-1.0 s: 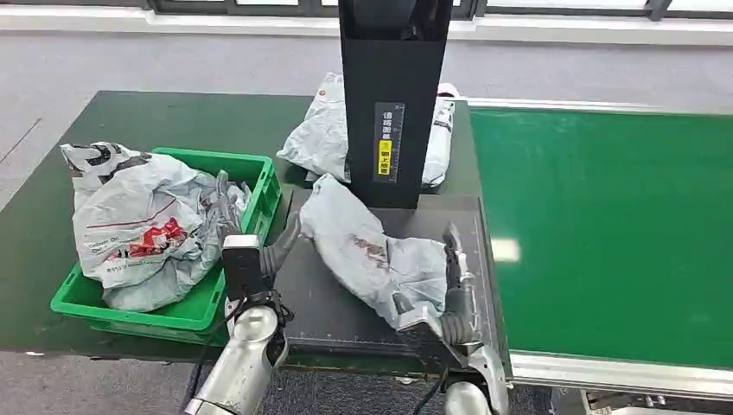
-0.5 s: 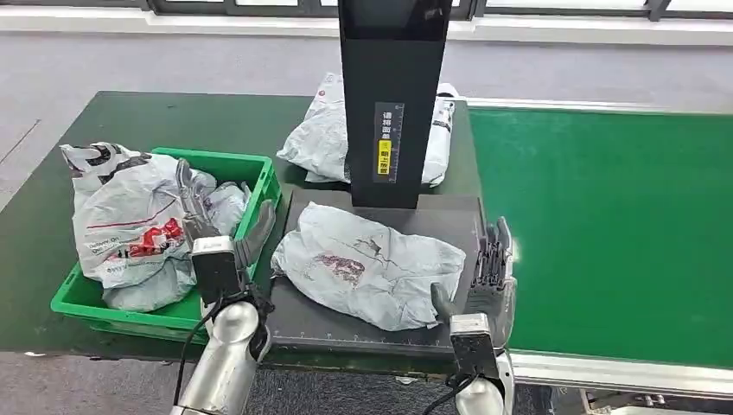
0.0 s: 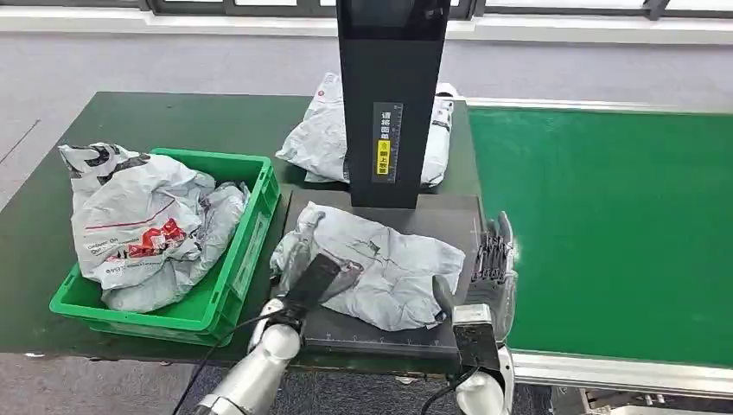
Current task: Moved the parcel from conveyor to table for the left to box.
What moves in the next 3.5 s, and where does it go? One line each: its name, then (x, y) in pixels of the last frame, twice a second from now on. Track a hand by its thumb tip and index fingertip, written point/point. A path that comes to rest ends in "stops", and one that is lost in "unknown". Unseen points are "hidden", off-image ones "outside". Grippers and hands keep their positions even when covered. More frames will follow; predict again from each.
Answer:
light grey plastic parcel: (366, 268) (373, 288) (365, 282) (307, 184) (207, 162) (185, 180) (184, 201) (183, 213)
left robot hand: (344, 275)/(318, 213) (362, 275)/(351, 243) (353, 258)/(350, 240) (308, 179)/(304, 161) (217, 159)/(198, 137) (196, 170)/(156, 137) (195, 184)/(133, 139) (195, 193)/(119, 140)
right robot hand: (438, 276)/(493, 221) (434, 276)/(488, 220) (440, 277)/(494, 221) (444, 276)/(503, 219) (448, 282)/(508, 224) (450, 287)/(510, 230) (452, 292)/(511, 235) (452, 295)/(512, 238)

